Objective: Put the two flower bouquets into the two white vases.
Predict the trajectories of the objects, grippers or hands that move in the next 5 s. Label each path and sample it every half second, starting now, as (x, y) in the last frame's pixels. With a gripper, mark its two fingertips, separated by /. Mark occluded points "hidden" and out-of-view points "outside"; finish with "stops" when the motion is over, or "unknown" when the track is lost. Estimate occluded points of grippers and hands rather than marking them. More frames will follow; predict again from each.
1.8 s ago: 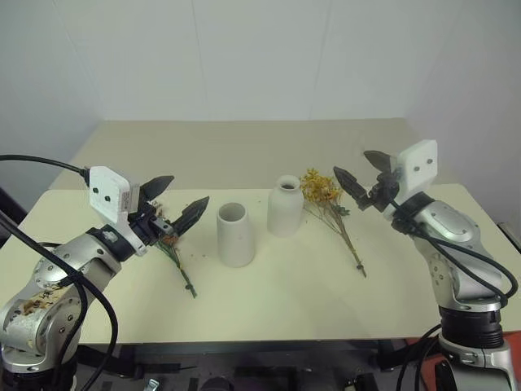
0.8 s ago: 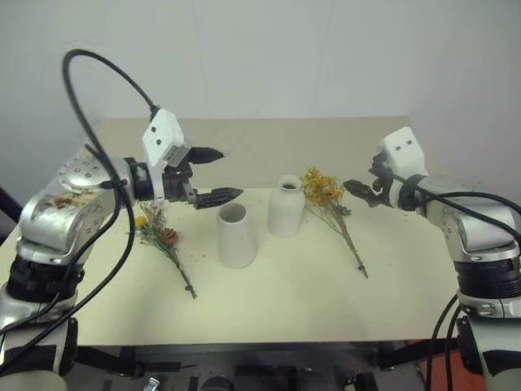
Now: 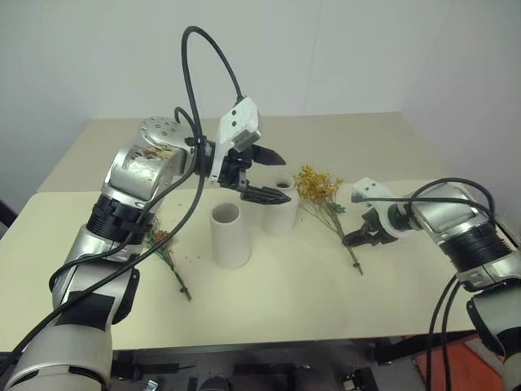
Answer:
yellow flower bouquet: (326, 204) (326, 203) (349, 122) (316, 64) (290, 58) (299, 52) (290, 61) (272, 84) (273, 111) (278, 137) (281, 140)
left gripper: (287, 164)/(291, 200) (289, 169)/(296, 204) (271, 169)/(281, 202) (263, 171)/(275, 202) (255, 172)/(270, 201) (256, 172)/(271, 201) (256, 173)/(273, 200) (256, 173)/(272, 200) (232, 176)/(251, 203) (203, 181)/(225, 206) (156, 242)/(182, 254)
right gripper: (357, 230)/(342, 242) (344, 235)/(339, 239) (350, 170)/(343, 172) (308, 123)/(301, 125) (288, 121)/(281, 122) (294, 116)/(286, 117) (288, 123)/(281, 124) (281, 148)/(273, 150) (293, 157)/(278, 170) (311, 160)/(287, 187) (289, 182)/(276, 221)

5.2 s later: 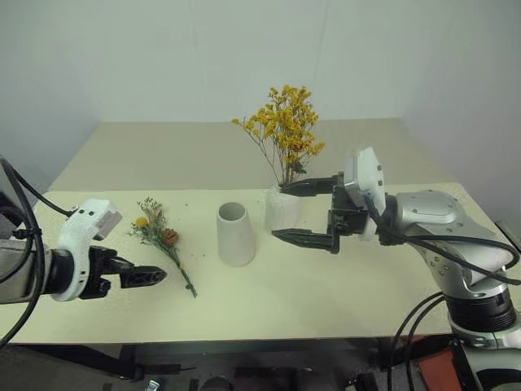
green bouquet with pine cone: (164, 239) (164, 239) (164, 239) (173, 239) (152, 108) (214, 45) (230, 79) (239, 110) (225, 179) (225, 185) (225, 185)
left gripper: (140, 268)/(167, 275) (184, 258)/(197, 265) (182, 250)/(192, 256) (178, 258)/(182, 261) (165, 157)/(169, 160) (222, 110)/(229, 112) (233, 144)/(238, 146) (235, 176)/(241, 178) (215, 183)/(239, 204) (175, 209)/(202, 236) (179, 239)/(191, 280)
right gripper: (279, 190)/(271, 233) (265, 193)/(260, 238) (264, 193)/(258, 239) (265, 191)/(257, 236) (265, 187)/(256, 231) (278, 193)/(266, 229) (281, 194)/(267, 228) (282, 193)/(267, 226) (281, 192)/(266, 226) (282, 193)/(266, 229) (313, 208)/(297, 240)

